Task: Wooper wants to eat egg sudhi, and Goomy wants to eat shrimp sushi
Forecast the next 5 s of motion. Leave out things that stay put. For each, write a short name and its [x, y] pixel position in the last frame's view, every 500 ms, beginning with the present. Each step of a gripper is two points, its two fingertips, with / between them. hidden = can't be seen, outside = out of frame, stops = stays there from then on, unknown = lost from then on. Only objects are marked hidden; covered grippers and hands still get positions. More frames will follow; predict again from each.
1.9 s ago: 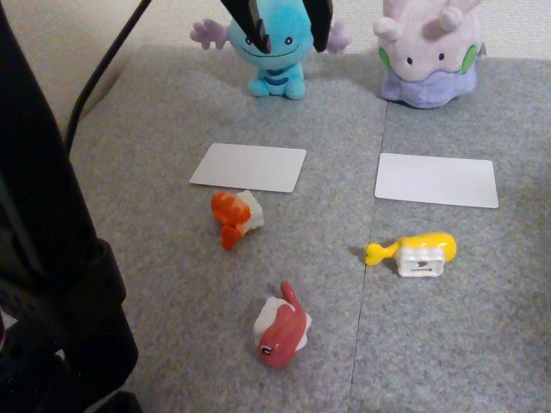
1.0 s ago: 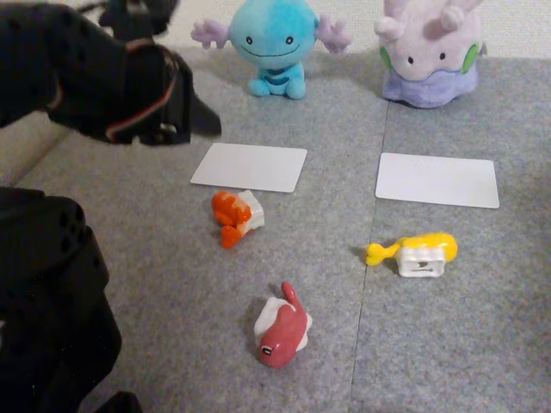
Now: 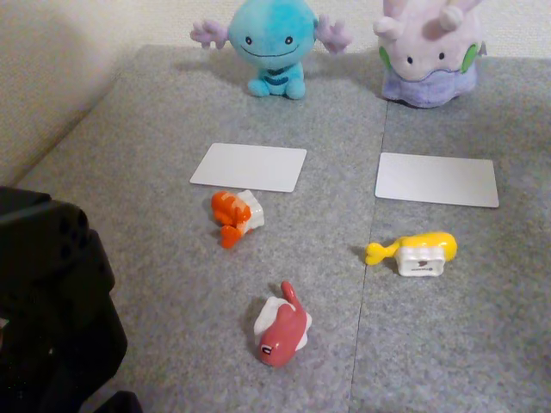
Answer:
yellow egg sushi figure: [416, 254] [416, 254] [416, 254] [416, 254] [420, 254] [422, 255] [422, 256] [421, 256] [421, 256] [415, 179] [374, 83]
gripper: outside outside [354, 100]/[378, 103] [385, 174]/[404, 185] [396, 219]/[412, 231] [403, 237]/[419, 250] [410, 234]/[426, 248] [408, 255]/[423, 268] [412, 256]/[421, 264] [422, 222]/[432, 230] [372, 80]/[383, 84]

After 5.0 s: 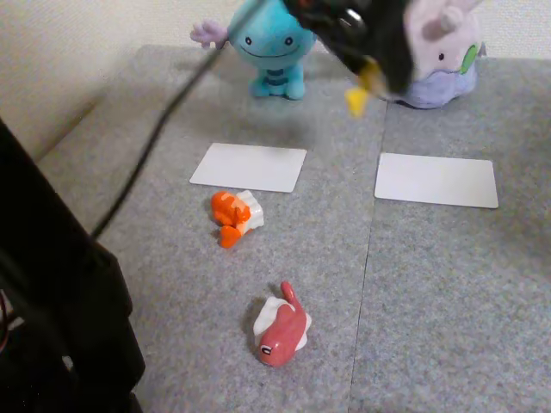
yellow egg sushi figure: [374, 83] [315, 96] [257, 109] [252, 158] [241, 161] stops
gripper: [372, 80]/[383, 84] [210, 40]/[222, 41] [218, 117]/[229, 118] [244, 161]/[254, 163] [232, 165]/[242, 167] [231, 172]/[262, 176] [204, 115]/[241, 112] [178, 145]/[220, 135] [192, 169]/[233, 159] [204, 200]/[241, 188] [216, 214]/[253, 204]

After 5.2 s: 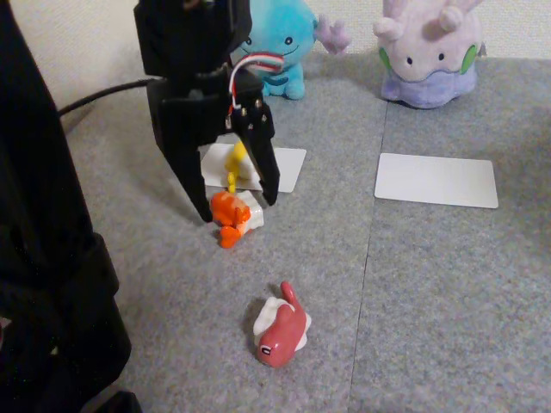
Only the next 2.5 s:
orange shrimp sushi figure: [236, 216] [236, 216] [236, 214] [294, 180] [352, 145] [387, 125]
gripper: [215, 221]/[252, 211] [216, 242]/[249, 231] [219, 237]/[235, 232] [252, 198]/[268, 193] [335, 138]/[352, 134] [407, 154]/[424, 152]

